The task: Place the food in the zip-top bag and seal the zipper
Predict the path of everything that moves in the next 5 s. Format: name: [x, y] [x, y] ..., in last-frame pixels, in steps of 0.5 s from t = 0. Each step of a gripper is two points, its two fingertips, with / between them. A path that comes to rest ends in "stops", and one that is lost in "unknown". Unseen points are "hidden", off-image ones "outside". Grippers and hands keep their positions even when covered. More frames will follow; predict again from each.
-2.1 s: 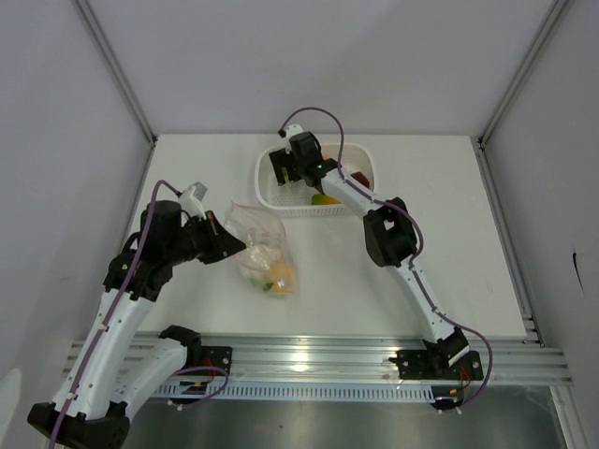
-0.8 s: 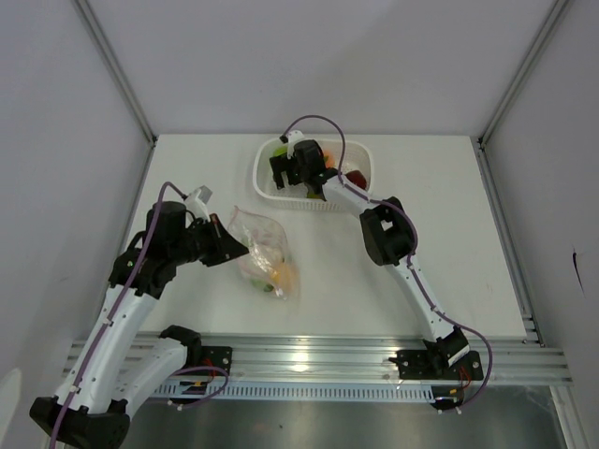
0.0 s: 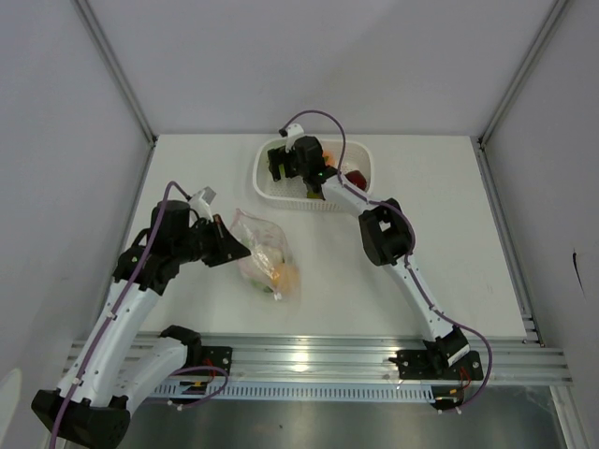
green apple: [280, 163] [276, 160] [275, 161] [279, 160] [283, 164] [292, 148] [277, 179] [276, 222] [278, 246] [288, 255] [265, 246]
robot's left gripper: [249, 252]/[249, 252] [250, 252]/[250, 252] [250, 253]/[250, 253] [250, 253]/[250, 253] [251, 254]/[251, 254] [254, 250]/[254, 250] [257, 244]/[257, 244] [261, 241]/[261, 241] [259, 240]/[259, 240] stops
robot's right gripper: [270, 169]/[292, 159] [270, 171]/[289, 162] [268, 167]/[288, 158] [270, 166]/[289, 158] [274, 171]/[293, 163] [282, 156]/[303, 147] [266, 188]/[290, 166] [276, 248]/[295, 221] [266, 259]/[285, 233] [259, 244]/[284, 216] [284, 186]/[317, 165]

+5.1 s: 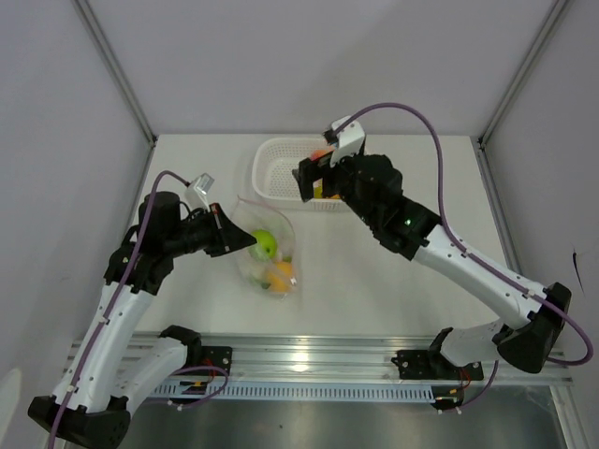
peach: [321, 162] [321, 162] [321, 162] [320, 163] [320, 163] [313, 152] [294, 152] [270, 200] [267, 234] [269, 236] [286, 257]
robot's right gripper: [294, 170]/[329, 153] [309, 140]/[340, 133] [302, 146]/[329, 139] [308, 161]/[333, 155] [309, 162]/[328, 157] [304, 159]/[323, 154] [284, 130]/[310, 120] [254, 216]/[278, 193] [255, 244]/[277, 222] [257, 241]/[278, 221] [256, 241]/[282, 213]

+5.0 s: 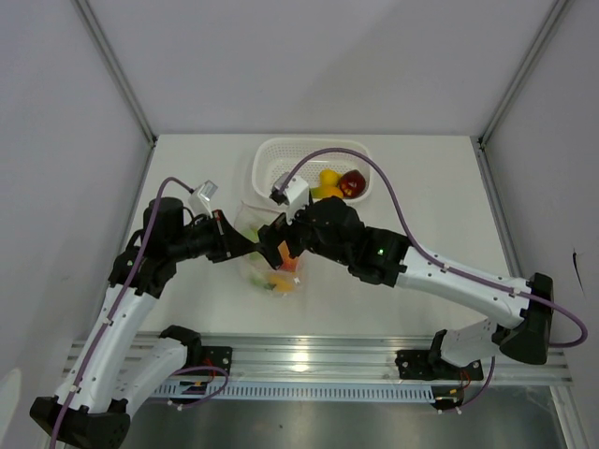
yellow pear: [328, 179] [328, 179] [328, 179] [328, 179] [330, 181] [332, 185] [327, 165] [300, 173] [256, 236] [264, 249] [263, 251]
green-orange mango: [325, 193] [325, 193] [325, 193] [325, 193] [319, 192] [306, 192] [306, 192] [306, 192] hidden [306, 192] [306, 192]
robot's right gripper: [255, 244]/[281, 216] [294, 133]/[329, 118] [311, 123]/[340, 117] [316, 152]/[338, 148] [317, 175]/[338, 171] [322, 182]/[334, 179] [318, 156]/[331, 153] [276, 141]/[291, 134] [239, 218]/[252, 206] [249, 234]/[262, 224] [240, 242]/[252, 230]

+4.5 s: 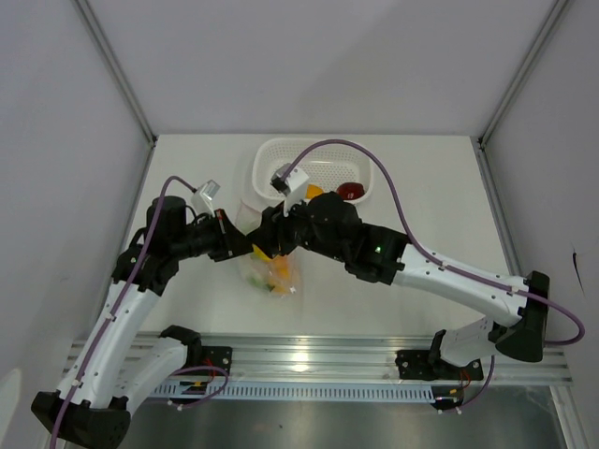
yellow pear: [265, 251] [263, 251] [283, 261] [287, 264] stops
green-orange mango: [306, 192] [306, 192] [306, 192] [306, 192] [306, 192] [306, 192] [306, 192] [306, 192] [306, 191] [305, 187] [312, 171]
robot's right gripper: [248, 235]/[261, 224] [240, 242]/[252, 230] [241, 240]/[265, 220] [240, 216]/[267, 188] [293, 120]/[327, 112] [301, 160]/[328, 160] [300, 187]/[325, 186] [301, 198]/[325, 196] [298, 198]/[321, 196] [299, 196]/[315, 194] [304, 180]/[322, 177]

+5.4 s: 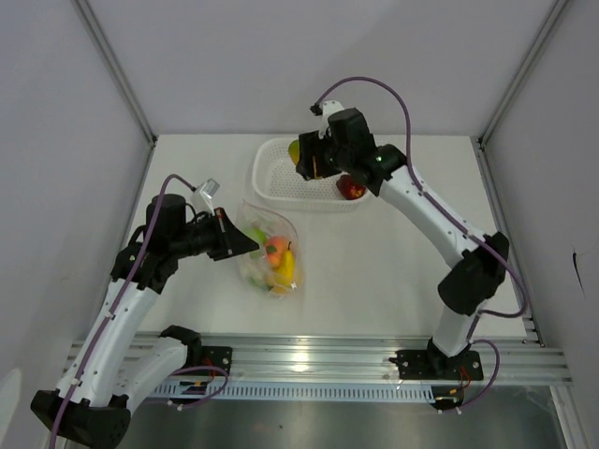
green-orange mango: [306, 159] [282, 210] [272, 240] [276, 249] [277, 252] [278, 255] stops
dark red apple: [351, 187] [351, 187] [351, 187] [351, 187] [351, 187] [351, 187] [351, 187] [350, 188] [348, 188] [344, 180] [331, 149]
robot's right gripper: [299, 169]/[321, 162] [272, 228]/[295, 212] [265, 255]/[286, 239] [257, 245]/[289, 224] [273, 184]/[309, 167] [325, 118]/[360, 114] [330, 169]/[358, 161] [336, 188]/[363, 178] [336, 192]/[363, 183] [335, 190]/[359, 182] [319, 148]/[346, 141]

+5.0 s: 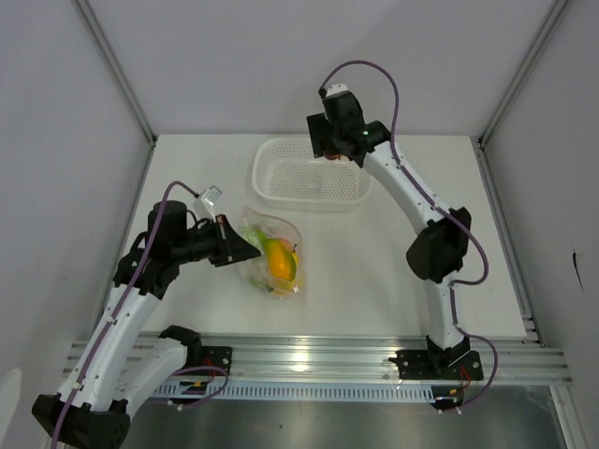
clear zip-top bag: [272, 252] [272, 252] [272, 252] [272, 252] [272, 252] [271, 250] [271, 249] [270, 248] [273, 244] [274, 261] [270, 237]
green apple: [256, 239] [256, 239] hidden [252, 240] [251, 241] [252, 240] [252, 239] [252, 241] [252, 256] [252, 273] [251, 256]
peach: [282, 252] [282, 252] hidden hidden hidden [282, 250] [282, 249] [279, 246] [276, 249] [279, 264] [278, 235]
yellow pear: [290, 267] [290, 267] [290, 266] [291, 263] [291, 262] [291, 262] [291, 261] [289, 267] [298, 256] [300, 268] [294, 245]
green-orange mango: [279, 259] [279, 259] [280, 259] [280, 261] [279, 263] [277, 262] [277, 261] [274, 259] [273, 264] [275, 282] [276, 261]
dark red apple: [330, 147] [273, 181] [265, 235] [271, 236] [274, 234] [272, 232] [267, 231] [261, 234] [259, 233] [265, 244] [258, 238]
orange fruit with green leaves: [283, 281] [283, 281] [283, 281] [283, 281] [283, 281] [283, 281] [283, 281] [282, 281] [298, 278] [298, 295] [298, 265]
white cauliflower with green leaves: [259, 268] [259, 268] [259, 268] [259, 268] [259, 268] [259, 268] [259, 268] [260, 268] [266, 281] [258, 299] [267, 267]
robot's left gripper: [260, 252]/[260, 252] [260, 252]/[260, 252] [260, 251]/[260, 251] [258, 253]/[258, 253] [258, 253]/[258, 253] [259, 252]/[259, 252] [260, 247]/[260, 247] [260, 247]/[260, 247] [254, 235]/[254, 235] [261, 256]/[261, 256] [255, 238]/[255, 238]
robot's right gripper: [319, 148]/[346, 141] [263, 195]/[293, 174] [257, 251]/[282, 230] [257, 242]/[284, 223] [251, 235]/[281, 213] [287, 255]/[312, 226] [300, 294]/[309, 280] [288, 271]/[288, 271] [293, 228]/[294, 227] [302, 247]/[303, 246] [297, 221]/[298, 221]

